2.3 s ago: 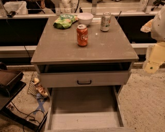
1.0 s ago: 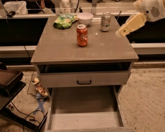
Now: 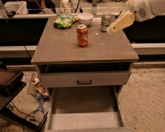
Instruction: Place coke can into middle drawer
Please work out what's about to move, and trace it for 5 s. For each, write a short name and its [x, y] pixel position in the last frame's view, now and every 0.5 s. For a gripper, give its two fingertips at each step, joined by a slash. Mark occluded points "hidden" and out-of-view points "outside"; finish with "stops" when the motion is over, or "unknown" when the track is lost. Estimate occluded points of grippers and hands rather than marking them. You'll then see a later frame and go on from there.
red coke can: [82, 36] [82, 36] [82, 36] [82, 36] [82, 36] [82, 36] [81, 36] [80, 35] [81, 35] [89, 57] [96, 79]
robot gripper: [108, 31]/[110, 26] [96, 36]/[99, 28] [84, 42]/[87, 30] [79, 40]/[82, 27] [74, 38]/[78, 27] [75, 35]/[77, 29] [75, 34]/[77, 29] [74, 33]/[76, 28] [74, 34]/[76, 27] [82, 56]/[84, 48] [89, 78]/[91, 70]

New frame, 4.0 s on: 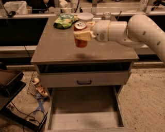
red coke can: [81, 35] [89, 57] [96, 79] [102, 94] [104, 96] [91, 99] [79, 102] [72, 108] [68, 115] [67, 117] [66, 118]
robot gripper: [74, 34]/[76, 27] [82, 56]/[84, 48] [89, 78]/[91, 70] [95, 93]/[97, 85] [97, 95]/[100, 87] [85, 99]/[87, 91] [73, 104]/[75, 95] [68, 110]/[70, 101] [64, 117]/[66, 107] [63, 120]/[65, 110] [62, 121]/[64, 111]

